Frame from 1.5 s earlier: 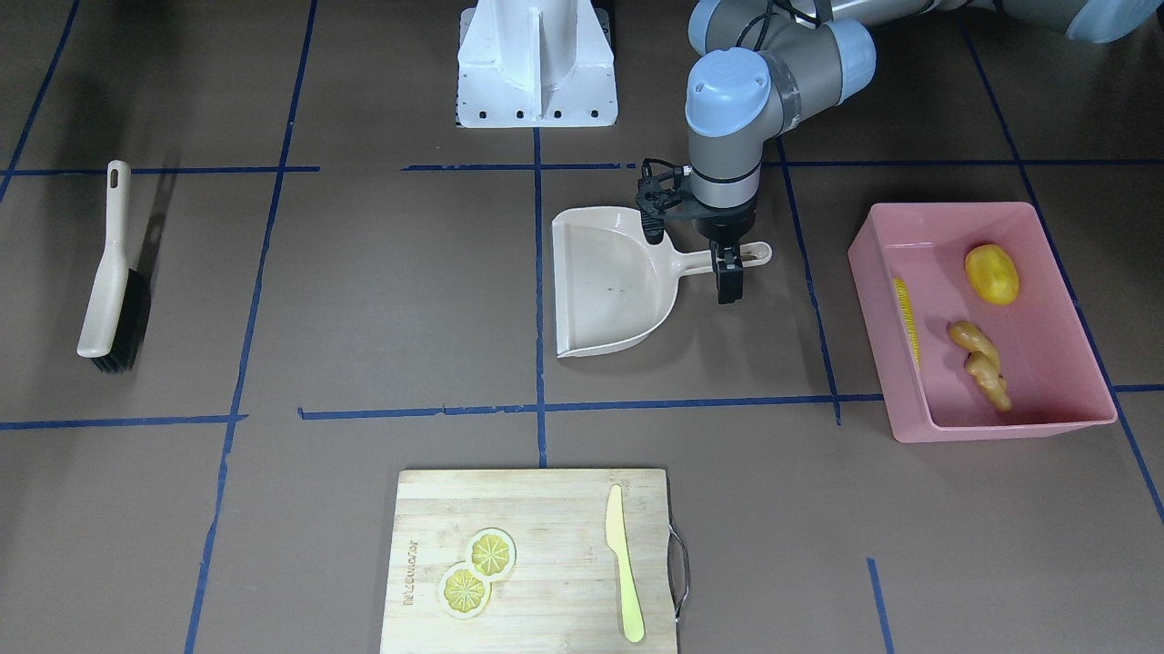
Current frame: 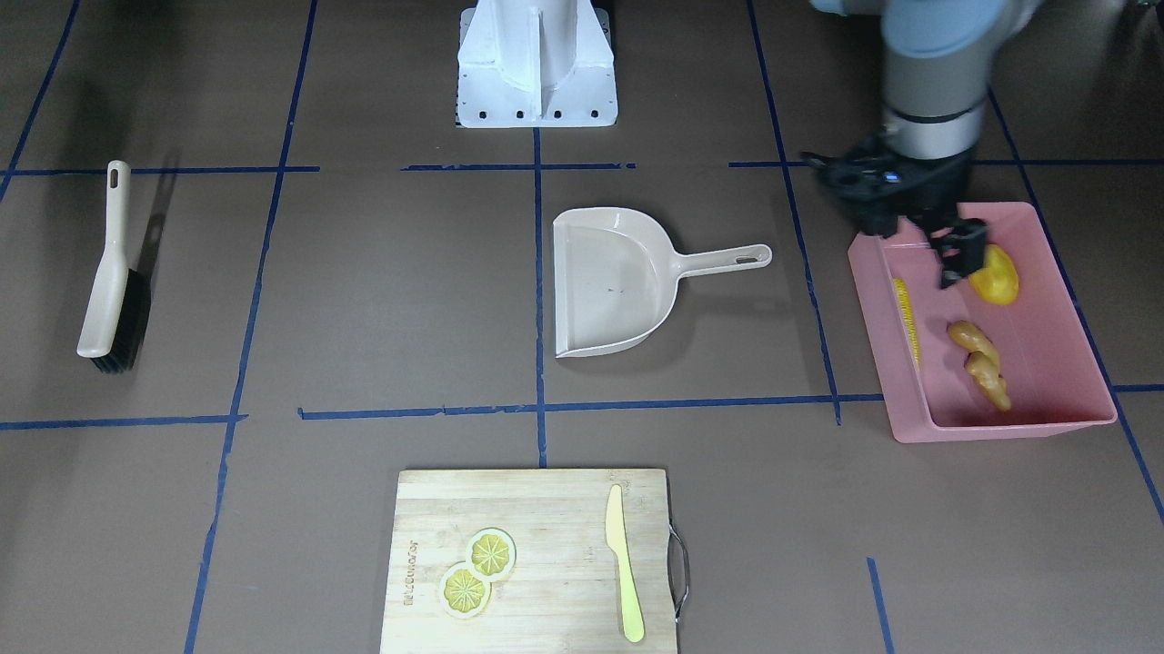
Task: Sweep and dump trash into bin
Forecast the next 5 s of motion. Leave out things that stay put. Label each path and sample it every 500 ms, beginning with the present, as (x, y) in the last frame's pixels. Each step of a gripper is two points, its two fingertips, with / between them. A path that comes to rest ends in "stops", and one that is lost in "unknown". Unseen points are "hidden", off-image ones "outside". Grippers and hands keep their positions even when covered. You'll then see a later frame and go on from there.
robot's left gripper: (940, 285)/(888, 239) outside/(1078, 234) outside outside outside outside outside outside stops

